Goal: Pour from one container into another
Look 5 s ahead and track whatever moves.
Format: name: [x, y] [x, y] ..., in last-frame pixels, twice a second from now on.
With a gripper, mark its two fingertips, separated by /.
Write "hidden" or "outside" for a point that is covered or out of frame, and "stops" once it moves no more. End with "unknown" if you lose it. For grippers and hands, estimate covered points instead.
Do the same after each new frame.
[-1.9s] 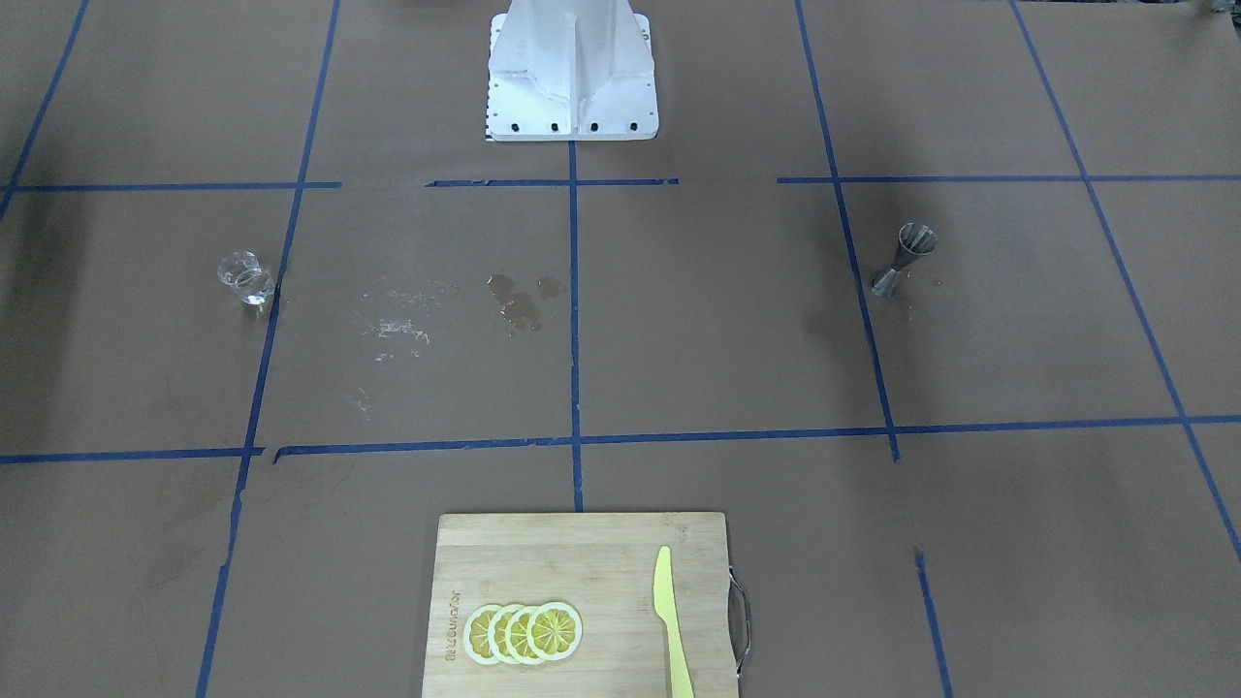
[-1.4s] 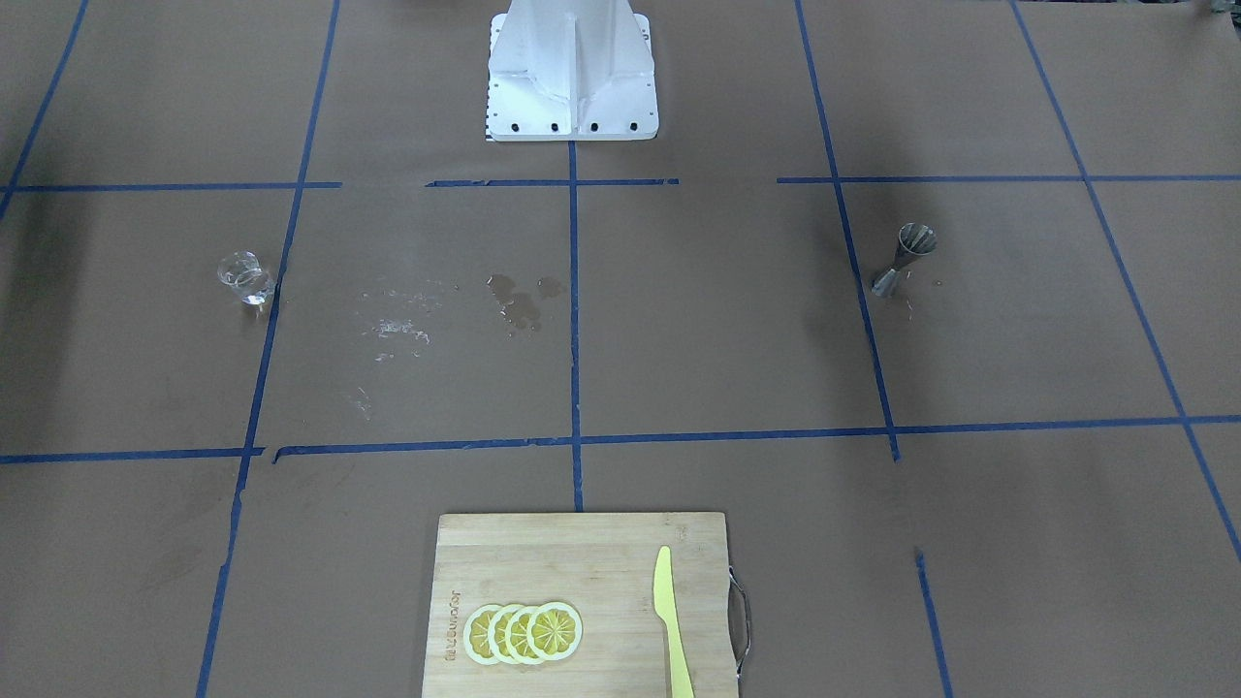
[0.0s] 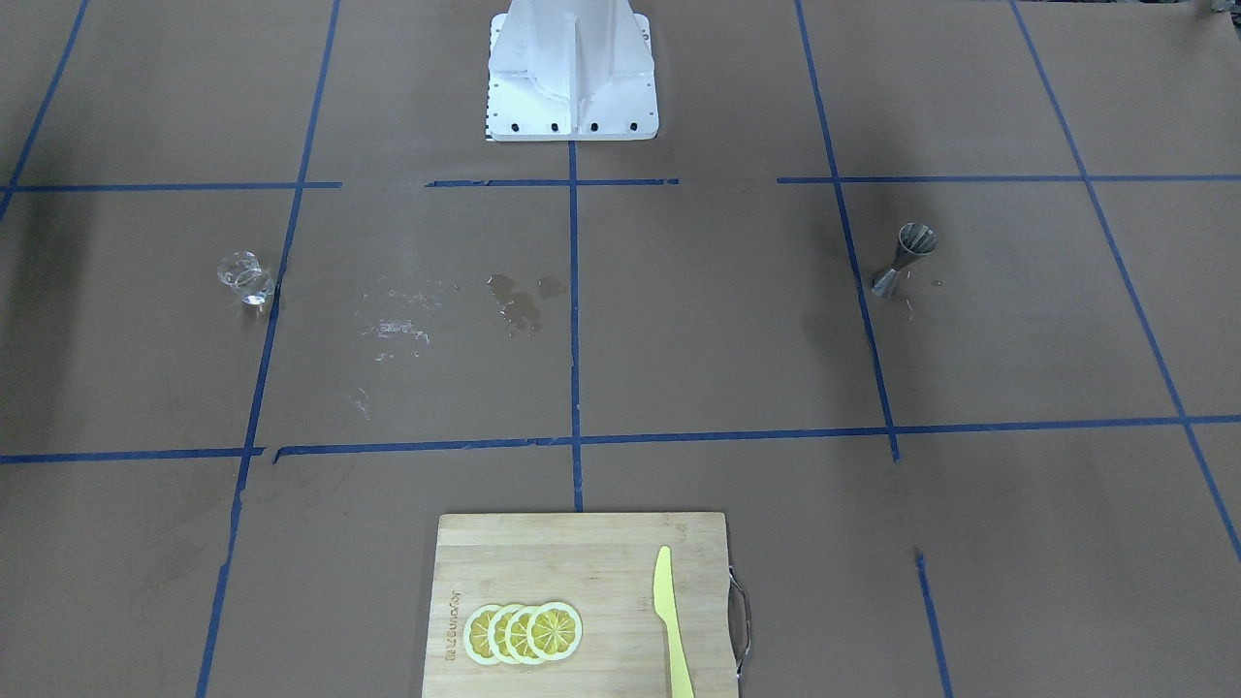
robot's left gripper: outside outside outside outside outside outside outside [1223, 282]/[1137, 260] [1055, 286]/[980, 276] [977, 253]/[909, 251] [956, 231]/[893, 234]

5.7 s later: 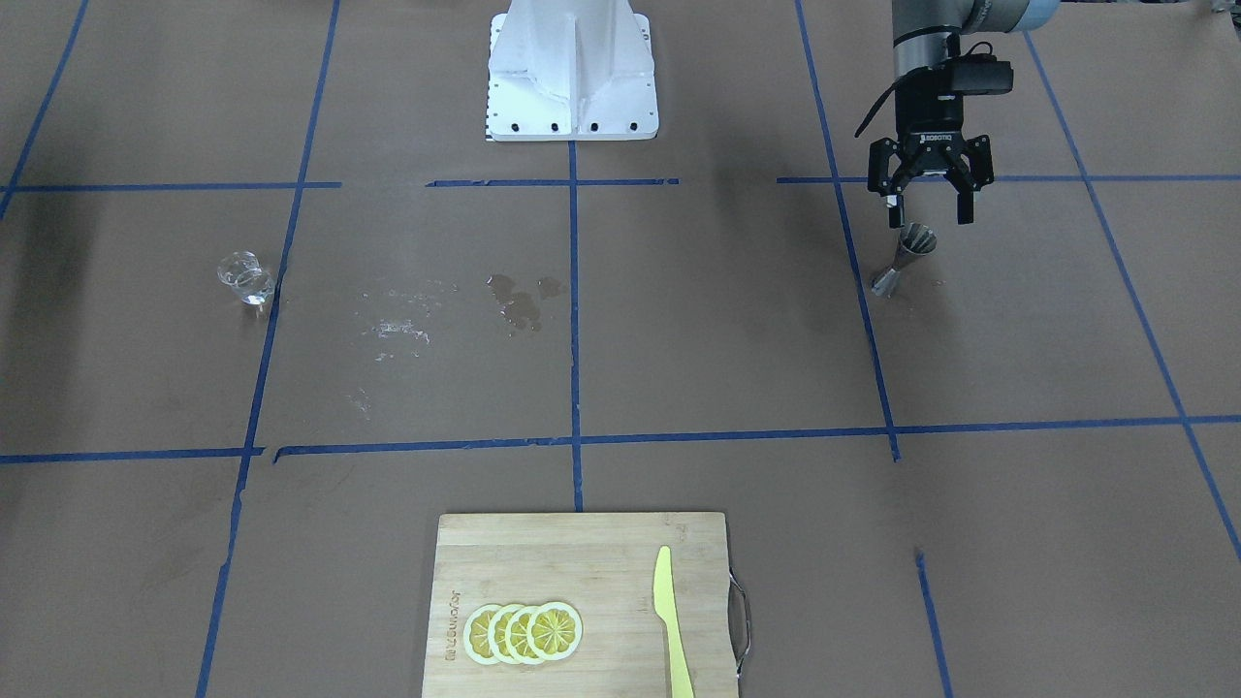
robot's left gripper: [965, 227]/[901, 231] [957, 230]/[893, 234] [940, 242]/[877, 246] [929, 258]/[869, 263] [925, 266]/[870, 271] [920, 271]/[871, 276] [926, 272]/[876, 277] [921, 276]/[884, 280] [916, 279]/[896, 281] [920, 277]/[906, 278] [912, 268]/[898, 268]

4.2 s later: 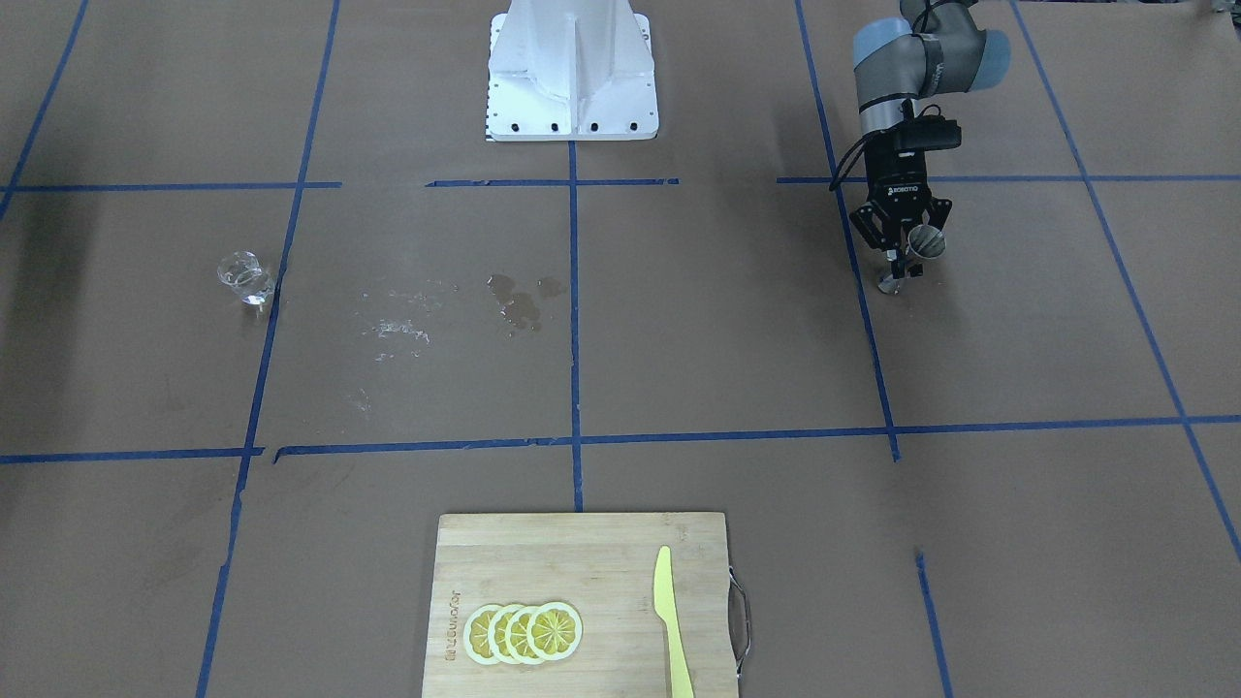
steel double-cone jigger: [911, 258] [917, 256] [901, 250] [883, 243] [798, 229] [740, 225] [707, 229] [676, 233] [656, 244] [636, 254] [621, 262]
robot's left gripper: [917, 279]/[900, 280] [920, 276]/[906, 277] [908, 265]/[894, 264] [884, 266]/[869, 263] [806, 256]/[790, 253] [733, 247]/[717, 243] [702, 259]/[685, 255] [678, 262]/[662, 257] [665, 265]/[648, 259] [646, 284]/[629, 276] [618, 295]/[603, 287]
robot's right gripper: outside outside outside outside outside [10, 271]/outside [172, 232]/[100, 253] [278, 213]/[209, 224] [280, 211]/[210, 217] [289, 203]/[218, 210] [275, 217]/[206, 222]

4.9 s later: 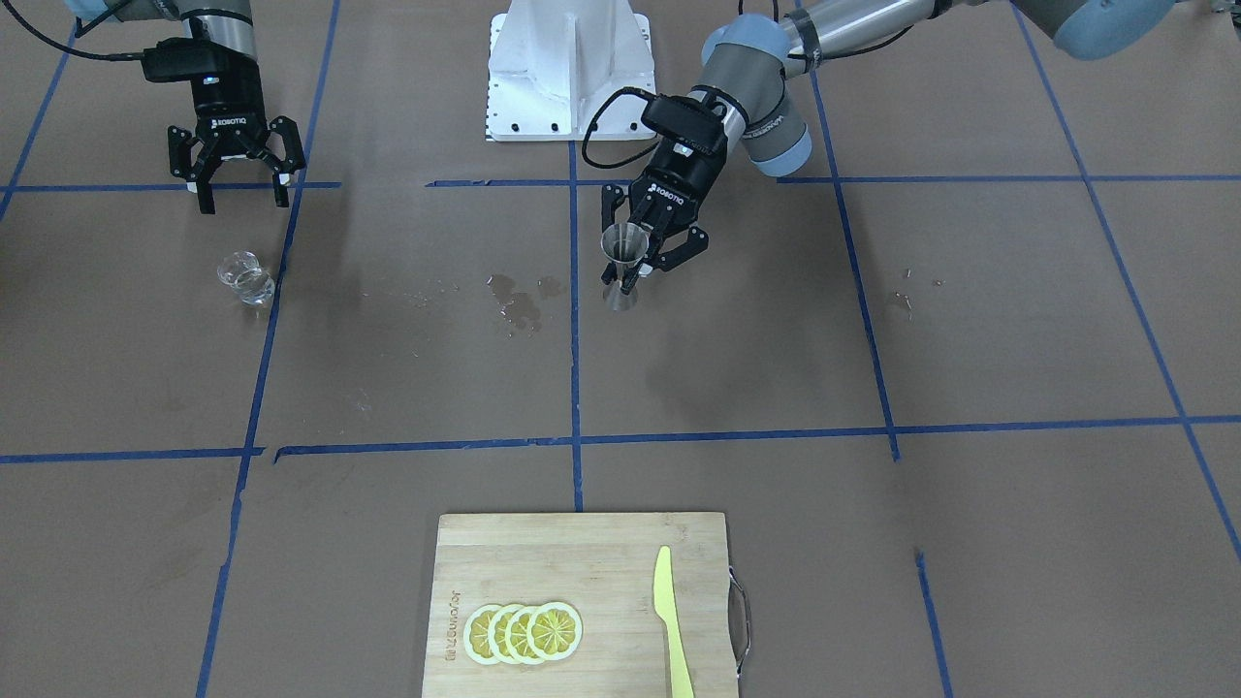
robot's right gripper: [282, 210]/[211, 216] [266, 227]/[195, 231] [269, 241]/[198, 244] [286, 246]/[217, 249] [288, 254]/[220, 256] [287, 267]/[218, 267] [287, 277]/[219, 276] [294, 284]/[226, 284] [289, 289]/[221, 289] [285, 295]/[223, 295] [280, 298]/[230, 298]

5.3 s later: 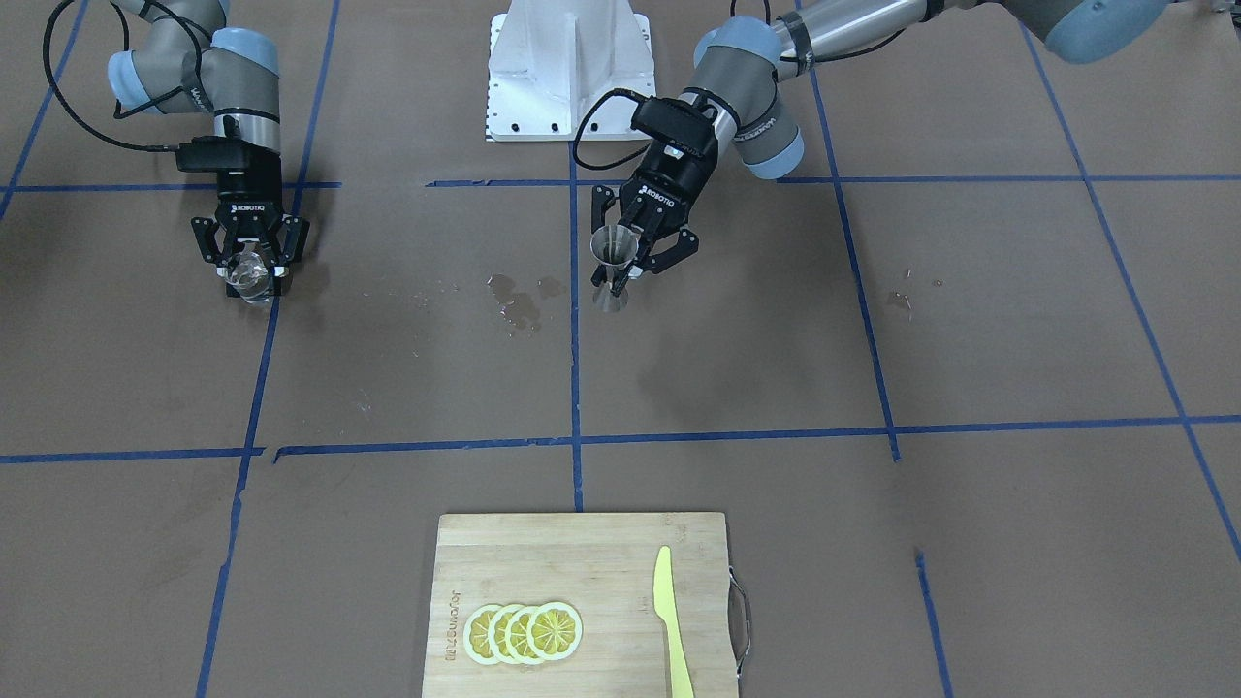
steel double-cone jigger: [613, 264] [613, 264] [613, 264] [605, 256] [591, 240] [576, 225] [567, 216] [557, 206] [555, 204] [560, 208] [564, 211]
clear glass cup: [252, 277] [268, 263] [283, 249] [318, 227] [373, 196] [427, 165] [457, 159] [487, 154] [499, 154] [494, 161] [489, 167]
robot's left gripper: [612, 296]/[597, 287] [612, 295]/[597, 287] [614, 295]/[598, 287] [604, 290]/[590, 281] [586, 271]/[573, 260] [567, 246]/[556, 236] [557, 236]/[546, 225] [548, 231]/[537, 220] [545, 227]/[534, 216] [546, 228]/[535, 218] [559, 239]/[547, 229]
robot's right gripper: [273, 301]/[236, 301] [273, 300]/[236, 301] [294, 282]/[255, 284] [359, 256]/[318, 262] [424, 214]/[381, 224] [479, 184]/[434, 195] [524, 176]/[478, 184] [533, 177]/[487, 183] [530, 181]/[483, 187] [527, 183]/[479, 189] [518, 196]/[470, 198]

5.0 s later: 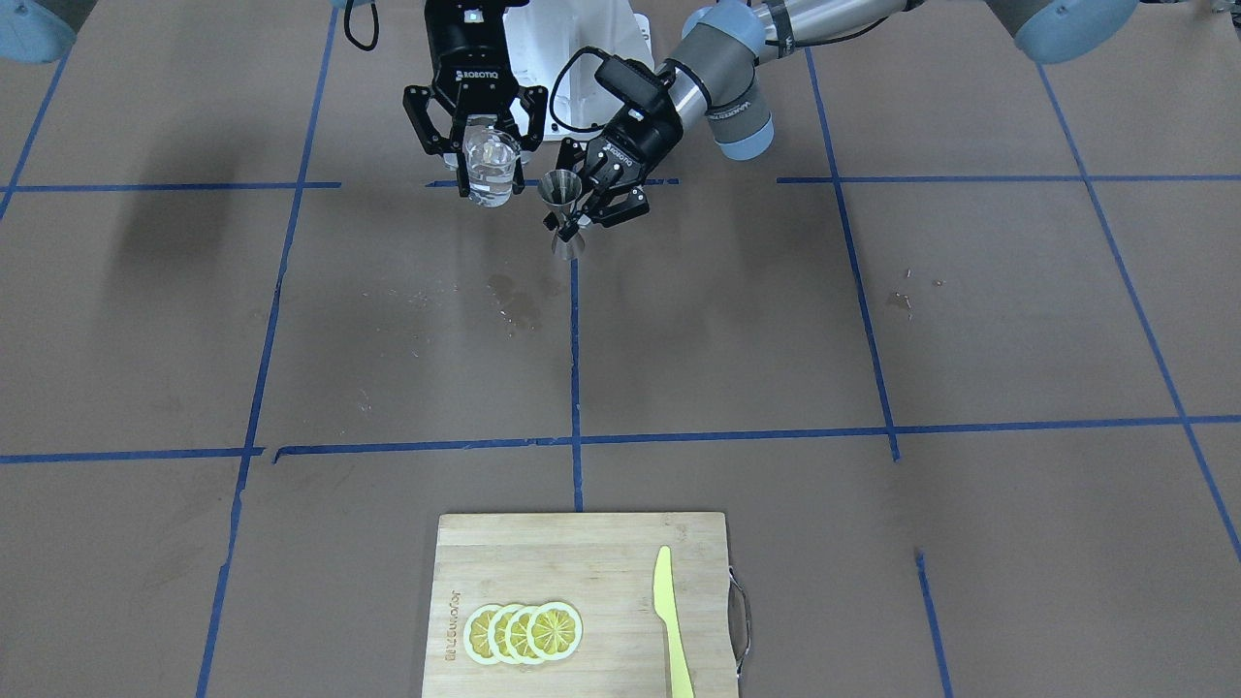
steel double-cone jigger: [564, 211] [559, 212] [554, 213] [548, 216] [543, 220] stops
clear glass cup: [489, 167] [492, 162] [496, 156] [498, 151] [499, 145] [501, 142] [502, 143] [501, 145] [496, 150] stops
robot's left gripper: [558, 239]/[547, 229] [562, 241]/[550, 232] [550, 241]/[538, 231] [547, 249]/[535, 239] [538, 252]/[526, 242] stops
robot's right gripper: [518, 195]/[470, 198] [516, 201]/[469, 200] [520, 193]/[474, 190] [513, 179]/[468, 175] [518, 175]/[474, 171] [519, 176]/[478, 171] [519, 177]/[480, 171] [516, 180]/[479, 172] [508, 185]/[473, 176] stops

